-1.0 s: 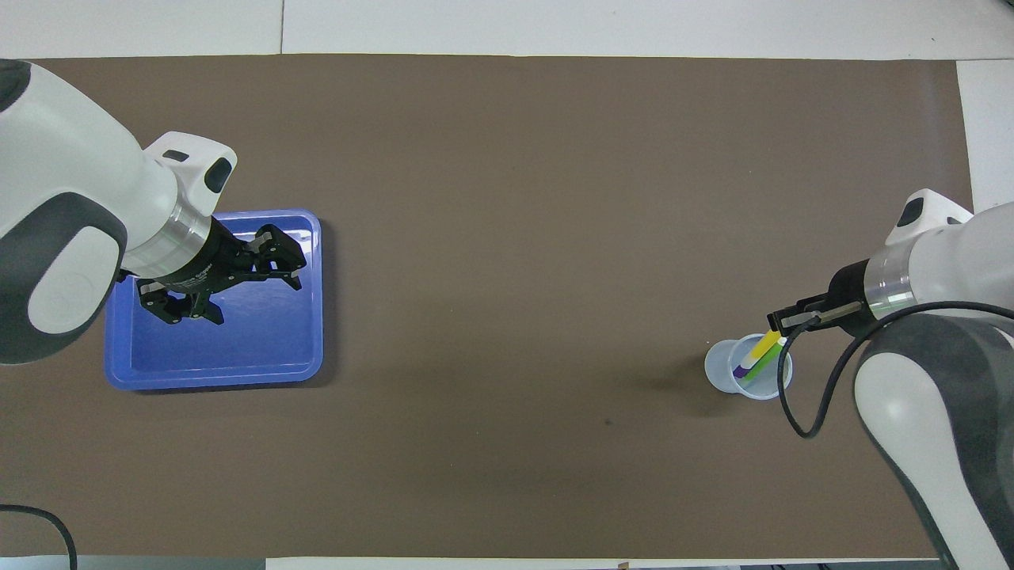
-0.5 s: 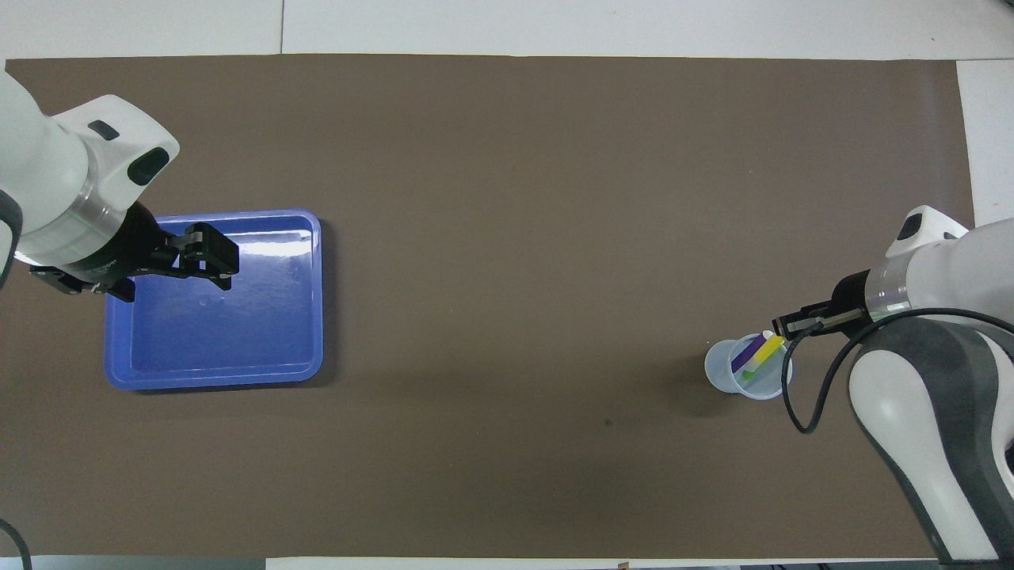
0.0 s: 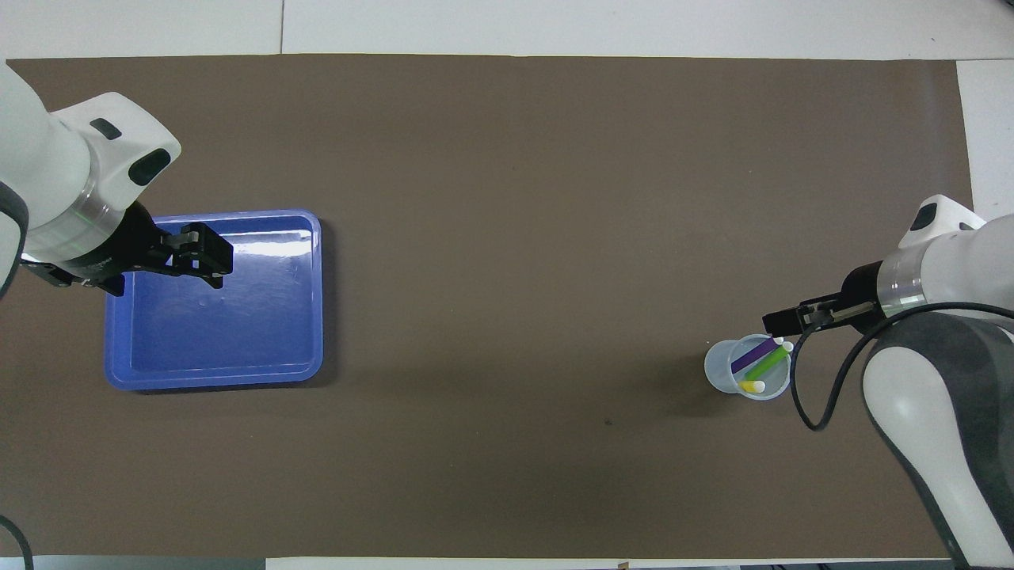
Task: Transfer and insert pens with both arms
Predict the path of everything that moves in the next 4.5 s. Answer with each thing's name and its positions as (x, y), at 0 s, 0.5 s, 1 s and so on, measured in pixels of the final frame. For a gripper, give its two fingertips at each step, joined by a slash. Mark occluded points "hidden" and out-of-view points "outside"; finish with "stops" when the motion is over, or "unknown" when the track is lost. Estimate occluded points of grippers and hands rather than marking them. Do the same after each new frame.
robot's left gripper: (214, 278)/(123, 286) (159, 281)/(59, 282) (150, 276)/(56, 278) (169, 292)/(80, 291) (177, 291)/(89, 289) (176, 289)/(88, 287) (174, 270)/(86, 269) stops
robot's right gripper: (830, 303)/(769, 320) (956, 295)/(878, 312) (964, 288)/(884, 305) (954, 287)/(874, 297) (956, 286)/(873, 291) (953, 286)/(871, 290) (957, 286)/(875, 288) (999, 279)/(914, 277) outside/(930, 268) outside/(933, 266)

